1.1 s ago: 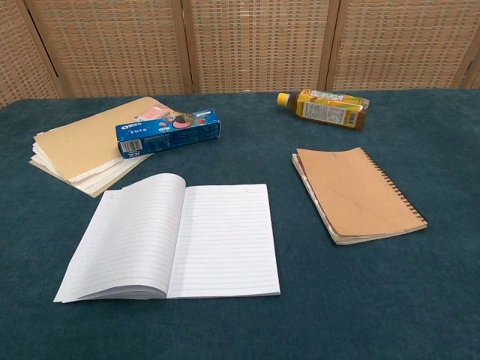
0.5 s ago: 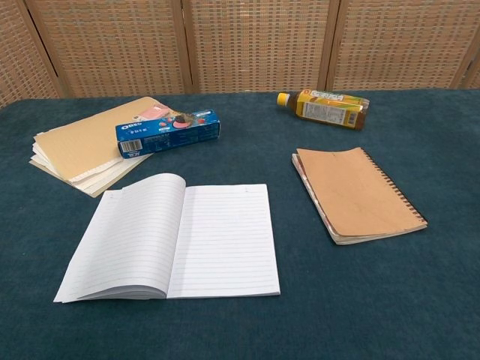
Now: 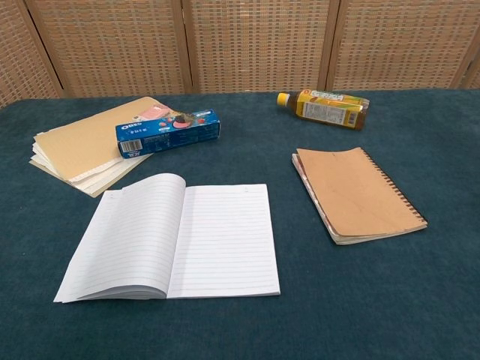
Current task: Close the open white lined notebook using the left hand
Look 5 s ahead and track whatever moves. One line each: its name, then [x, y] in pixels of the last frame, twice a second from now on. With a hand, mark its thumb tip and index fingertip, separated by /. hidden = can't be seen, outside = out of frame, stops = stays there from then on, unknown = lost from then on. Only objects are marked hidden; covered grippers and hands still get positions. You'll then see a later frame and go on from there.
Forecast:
white lined notebook: [173, 240] [173, 240] [173, 240] [173, 240] [173, 239] [173, 240] [175, 234] [180, 220] [191, 216] [201, 219] [211, 225]
left robot hand: outside [15, 293]/[71, 181] [41, 296]/[95, 193] [79, 300]/[129, 211] [90, 301]/[138, 215] [97, 308]/[145, 222] [97, 282]/[140, 213] [102, 242]/[144, 176] [117, 223]/[163, 140] [137, 214]/[186, 120] [159, 205]/[205, 109]

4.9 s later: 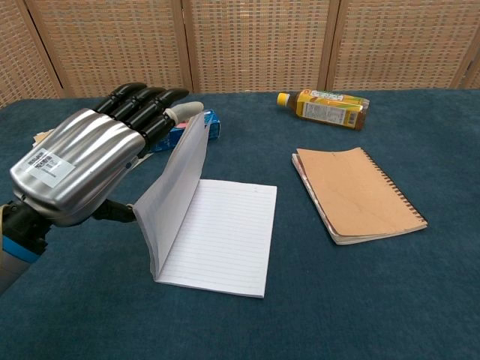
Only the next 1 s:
white lined notebook: [208, 222] [222, 237] [222, 237]
left robot hand: [155, 205]/[201, 106] [173, 204]/[219, 117] [73, 213]/[107, 108]

